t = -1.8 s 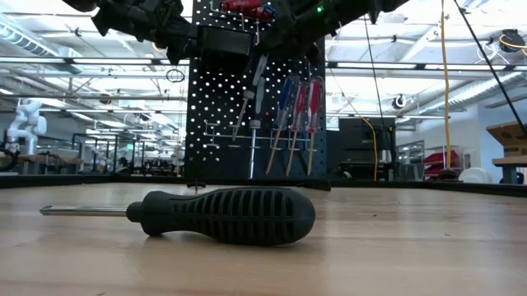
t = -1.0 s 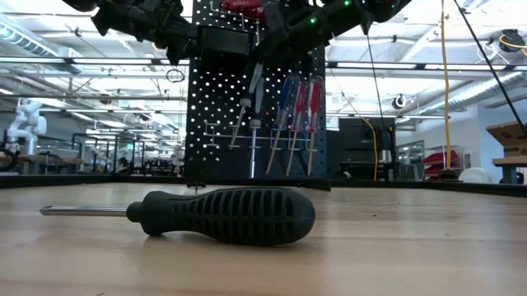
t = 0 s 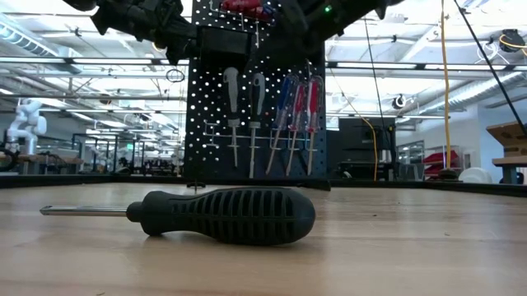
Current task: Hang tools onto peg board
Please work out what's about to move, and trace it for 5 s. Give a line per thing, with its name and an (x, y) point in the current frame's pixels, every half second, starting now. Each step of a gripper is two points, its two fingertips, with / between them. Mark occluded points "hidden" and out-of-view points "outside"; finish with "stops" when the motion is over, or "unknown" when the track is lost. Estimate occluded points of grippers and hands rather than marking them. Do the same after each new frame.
black ribbed screwdriver: (189, 215) (189, 215) (189, 215) (189, 215) (189, 215) (189, 215) (189, 215) (189, 215) (189, 215) (193, 159) hidden
robot's left gripper: (208, 52)/(205, 38) (204, 49)/(202, 35) (190, 43)/(185, 26) (170, 55)/(165, 40) (153, 77)/(140, 56) (99, 58)/(44, 16) (71, 147)/outside (125, 202)/(33, 213) (130, 248)/(70, 268) (125, 230)/(123, 231) (165, 13)/(164, 12)
robot's right gripper: (255, 56)/(267, 67) (261, 50)/(268, 63) (268, 64)/(272, 89) (222, 65)/(239, 113) (241, 4)/(259, 79) (239, 101)/(253, 135) (226, 111)/(246, 139) (214, 117)/(238, 141) (227, 96)/(255, 141) (228, 10)/(263, 99) outside

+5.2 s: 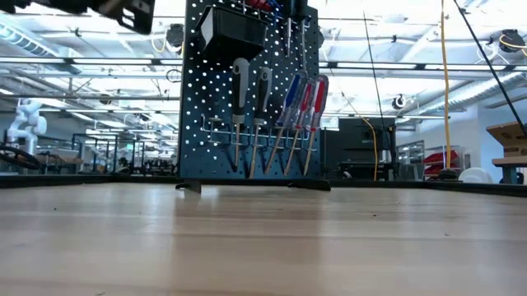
robot's left gripper: outside outside outside outside outside outside (174, 27)/(164, 17) (162, 34)/(158, 24) stops
robot's right gripper: outside outside outside outside outside outside outside (205, 29)/(219, 32) (207, 41)/(222, 43) (211, 32)/(225, 32) (212, 41)/(225, 41)

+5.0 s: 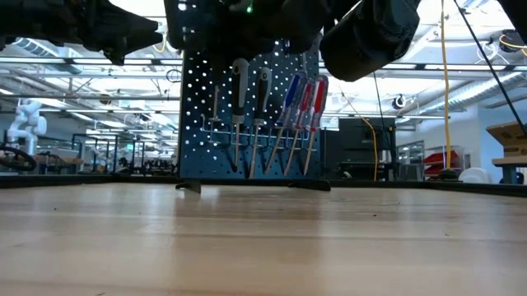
grey and black screwdriver: (239, 112) (243, 112) (245, 112) (246, 112) (249, 113) (257, 113) (264, 114) (270, 114) stops
black ribbed screwdriver: (219, 66) (227, 72) (228, 77) (228, 82) (230, 86) (237, 87) (245, 87) (250, 83) stops
dark blue pegboard: (250, 87) (254, 87) (255, 87) (256, 87) (258, 87) (264, 88) (269, 88) (273, 88) stops
robot's left gripper: (162, 36)/(157, 27) (162, 36)/(157, 27) (162, 36)/(157, 27) (162, 36)/(157, 27) (162, 38)/(157, 30) (162, 38)/(157, 30) (162, 38)/(157, 30) (162, 39)/(157, 31) (162, 39)/(157, 31) (161, 49)/(156, 42) (188, 62)/(187, 56)
robot's right gripper: (212, 41)/(225, 41) (222, 55)/(235, 54) (217, 57)/(230, 55) (216, 67)/(230, 65) (225, 63)/(238, 63) (235, 64)/(249, 64) (242, 65)/(255, 65) (245, 63)/(258, 63) stops

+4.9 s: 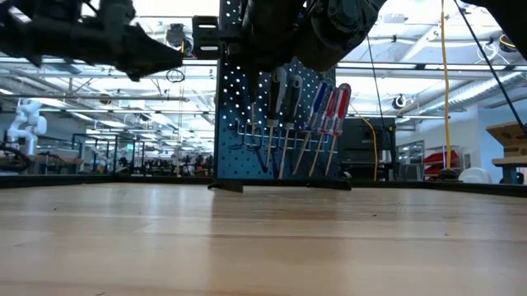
black ribbed screwdriver: (253, 84) (253, 84) (253, 84) (253, 78) (254, 67) (256, 75) (258, 78) (260, 73) (261, 69) (260, 69) (259, 65)
robot's left gripper: (181, 60)/(181, 55) (213, 77)/(214, 72) (224, 84)/(226, 79) (230, 93)/(231, 90) (230, 94)/(230, 91) (230, 95)/(230, 92) stops
robot's right gripper: (246, 62)/(258, 62) (246, 63)/(259, 62) (246, 63)/(259, 62) (247, 61)/(260, 60) (249, 39)/(262, 40) (253, 54)/(266, 55) (255, 58)/(268, 59) (257, 44)/(270, 46) (257, 46)/(270, 47) (257, 43)/(269, 44) (255, 39)/(268, 41)

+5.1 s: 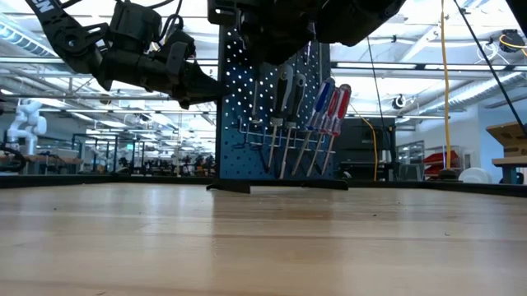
black ribbed screwdriver: (259, 64) (259, 70) (257, 81) (255, 87) stops
robot's right gripper: (254, 38)/(267, 39) (255, 47)/(268, 47) (252, 55)/(265, 56) (251, 68)/(264, 69) (250, 63)/(263, 64) (250, 62)/(264, 63) (251, 63)/(264, 64) (251, 64)/(263, 66) (253, 68)/(265, 69) (254, 65)/(266, 66) (250, 67)/(262, 69)

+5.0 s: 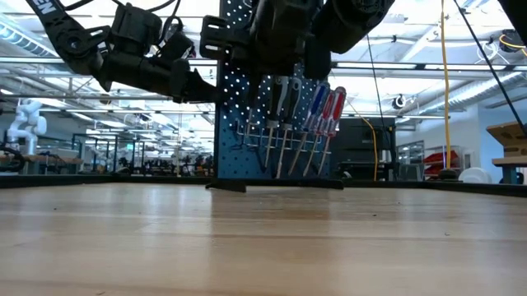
black ribbed screwdriver: (254, 88) (256, 72) (255, 87) (248, 90) (250, 110) (251, 126) stops
robot's right gripper: (250, 67)/(262, 69) (253, 50)/(266, 52) (246, 68)/(258, 65) (242, 70)/(254, 70) (240, 85)/(251, 85) (221, 89)/(256, 89) (213, 61)/(254, 64) (280, 113)/(308, 102) (248, 125)/(269, 97) (231, 124)/(251, 101) (236, 127)/(250, 114)

